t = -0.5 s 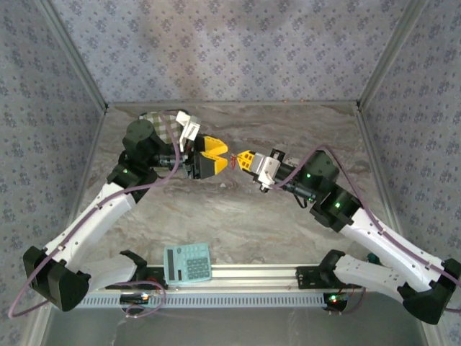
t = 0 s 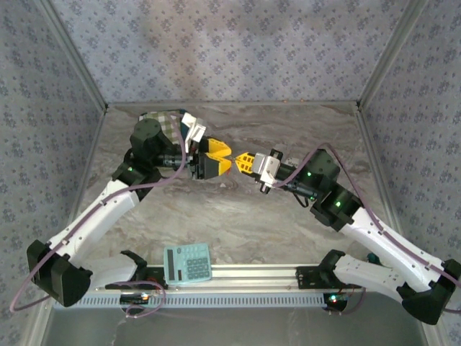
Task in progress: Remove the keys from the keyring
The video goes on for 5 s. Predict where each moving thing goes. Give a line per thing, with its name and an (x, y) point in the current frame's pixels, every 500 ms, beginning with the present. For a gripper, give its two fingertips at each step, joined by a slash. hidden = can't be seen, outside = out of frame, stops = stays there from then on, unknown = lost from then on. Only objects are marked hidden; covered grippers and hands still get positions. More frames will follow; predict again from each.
red key tag: (228, 168) (229, 164) (230, 159) (231, 157) (231, 163) (230, 164) (230, 161) (223, 164) (227, 157) (218, 167) (211, 174)
thin metal keyring: (232, 159) (232, 157) (231, 155) (232, 153) (233, 156) (233, 157) (233, 155) (226, 152) (227, 148) (216, 160) (207, 171)
robot's left gripper: (231, 153)/(231, 163) (231, 158)/(231, 158) (226, 151)/(226, 151) (222, 142)/(223, 148) (225, 143)/(227, 157) (230, 152)/(231, 158) (229, 152)/(229, 152) (224, 146)/(224, 146) (226, 143)/(226, 143) (215, 154)/(215, 155) (201, 176)/(204, 176)
robot's right gripper: (237, 160)/(237, 160) (238, 158)/(238, 158) (240, 157)/(240, 156) (240, 158)/(240, 158) (239, 159)/(239, 159) (239, 159)/(239, 159) (240, 157)/(240, 157) (235, 161)/(235, 160) (226, 166)/(226, 165) (262, 169)/(263, 168) (273, 184)/(273, 184)

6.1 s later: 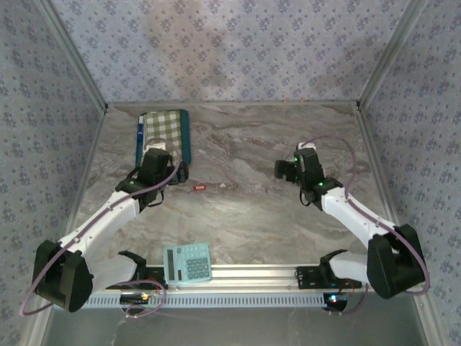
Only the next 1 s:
robot's left gripper: (156, 171)/(181, 167) (125, 176)/(151, 172) (125, 172)/(150, 168)
robot's right gripper: (281, 165)/(306, 168) (321, 168)/(346, 174) (312, 165)/(338, 168)

